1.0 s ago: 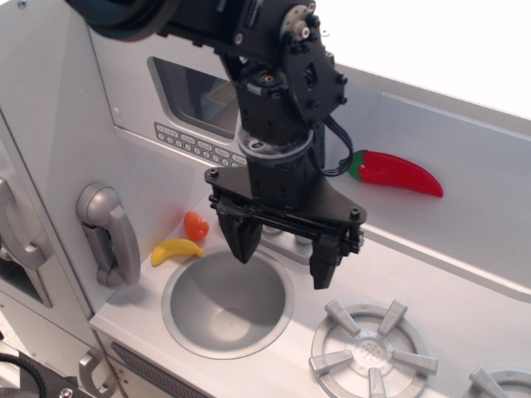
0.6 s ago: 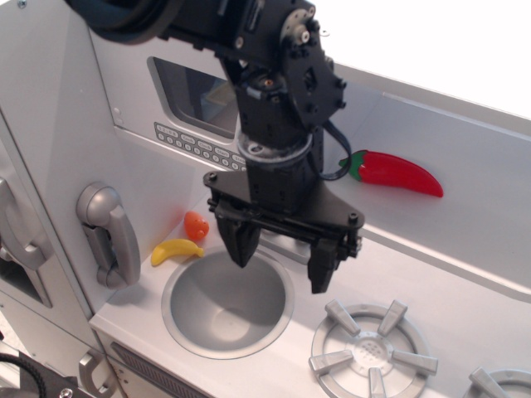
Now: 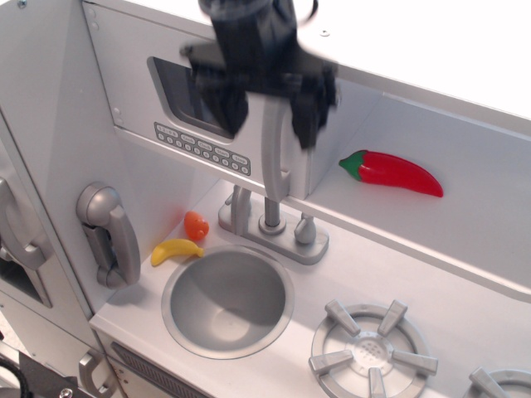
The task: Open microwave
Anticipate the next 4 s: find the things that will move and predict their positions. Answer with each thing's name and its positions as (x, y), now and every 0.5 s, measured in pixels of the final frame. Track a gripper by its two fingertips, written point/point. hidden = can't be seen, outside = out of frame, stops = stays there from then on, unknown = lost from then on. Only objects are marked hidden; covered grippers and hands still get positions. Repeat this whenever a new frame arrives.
white microwave door: (203, 104) (203, 104) (203, 104) (198, 108) (183, 122) (179, 124) (175, 125) (164, 129) (127, 143)
black robot gripper: (233, 133)/(308, 148) (249, 116)/(322, 130) (256, 115)/(294, 124) (245, 124)/(270, 131) (213, 151)/(242, 161) (226, 157)/(269, 171) (240, 162)/(297, 180) (236, 169)/(303, 191) (166, 182)/(227, 207)

